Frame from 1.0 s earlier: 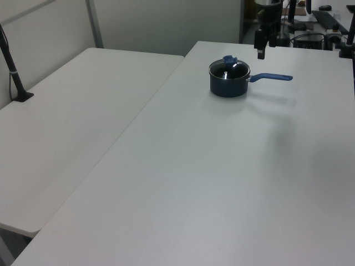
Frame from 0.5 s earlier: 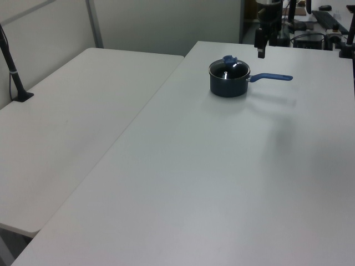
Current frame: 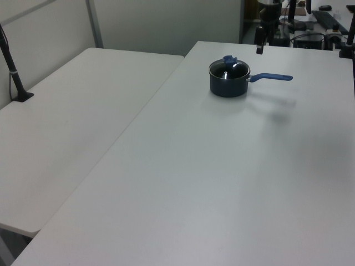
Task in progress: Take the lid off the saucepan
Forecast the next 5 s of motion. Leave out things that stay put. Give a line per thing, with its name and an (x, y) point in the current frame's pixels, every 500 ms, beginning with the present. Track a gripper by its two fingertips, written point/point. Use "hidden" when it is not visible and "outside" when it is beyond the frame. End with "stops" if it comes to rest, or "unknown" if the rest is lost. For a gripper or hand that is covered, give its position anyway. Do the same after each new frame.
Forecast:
glass lid with blue knob: (230, 68) (230, 68) (230, 68) (230, 68) (230, 68) (230, 67) (234, 66) (237, 67) (239, 91) (243, 118) (245, 126)
robot gripper: (259, 53)/(270, 42) (240, 57)/(252, 48) (227, 59)/(240, 52) (225, 62)/(238, 54) (224, 63)/(236, 57) (225, 64)/(234, 59) (229, 64)/(236, 59) (232, 64)/(238, 60) (234, 88)/(240, 83) (240, 117)/(243, 110) (242, 126)/(243, 117)

